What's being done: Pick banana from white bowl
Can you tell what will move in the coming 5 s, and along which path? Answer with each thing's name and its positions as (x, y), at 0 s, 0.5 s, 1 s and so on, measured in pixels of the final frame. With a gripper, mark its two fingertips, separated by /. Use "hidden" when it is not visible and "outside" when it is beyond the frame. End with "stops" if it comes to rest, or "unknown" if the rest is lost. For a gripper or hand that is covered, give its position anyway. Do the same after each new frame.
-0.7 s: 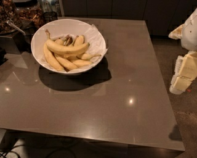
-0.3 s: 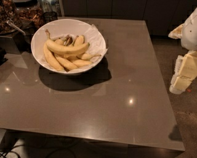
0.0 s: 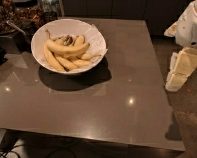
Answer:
robot gripper: (171, 89)/(165, 34) (164, 88)/(158, 31) (144, 84)/(140, 28) (124, 78)/(124, 23) (117, 73)/(118, 20) (100, 67)/(102, 18) (83, 60)/(85, 16) (75, 56)/(77, 18) (69, 53)/(71, 20) (66, 53)/(66, 24) (65, 55)/(65, 28)

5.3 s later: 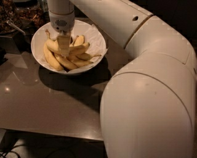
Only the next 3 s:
long yellow banana: (66, 49) (66, 49) (66, 48) (67, 45) (70, 43) (73, 47) (69, 52)
robot gripper: (65, 56)/(64, 31) (67, 60)/(65, 39) (67, 58)/(66, 45) (69, 55)/(69, 42) (73, 55)/(73, 40) (78, 60)/(79, 44) (77, 65)/(78, 48)

